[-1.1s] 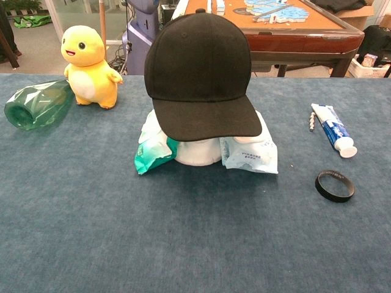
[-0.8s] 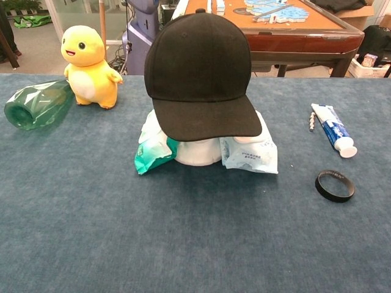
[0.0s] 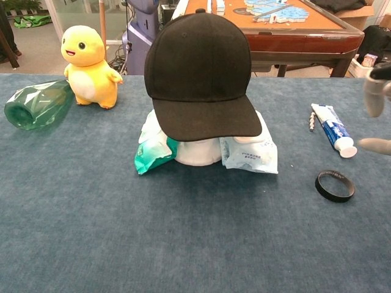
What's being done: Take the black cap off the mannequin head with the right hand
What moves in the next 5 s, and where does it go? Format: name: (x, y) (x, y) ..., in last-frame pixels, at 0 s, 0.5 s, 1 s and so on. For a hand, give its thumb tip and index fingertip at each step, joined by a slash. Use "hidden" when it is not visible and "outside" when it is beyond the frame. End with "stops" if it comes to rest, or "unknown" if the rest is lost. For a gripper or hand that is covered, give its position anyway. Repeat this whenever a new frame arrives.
black baseball cap: (201, 76) (201, 76) (201, 76) (202, 70) (202, 59) (200, 49) (201, 47) (212, 35) (224, 25) (226, 21) (222, 18)
right robot hand: (359, 143)/(374, 115) (272, 151)/(283, 127) (238, 143)/(249, 120) (232, 125)/(227, 82) (224, 101)/(218, 54) (212, 57)/(213, 38) (220, 42)/(223, 31) (242, 12)/(247, 8) outside outside outside

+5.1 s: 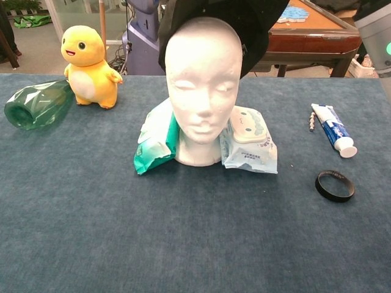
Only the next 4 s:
black baseball cap: (222, 18) (224, 15) (242, 13) (290, 18) (340, 53) (359, 90) (364, 125) (367, 142) (367, 142)
right robot hand: outside outside outside outside (371, 51)/(377, 42) (378, 85)/(383, 77) (378, 147)/(368, 100) outside outside

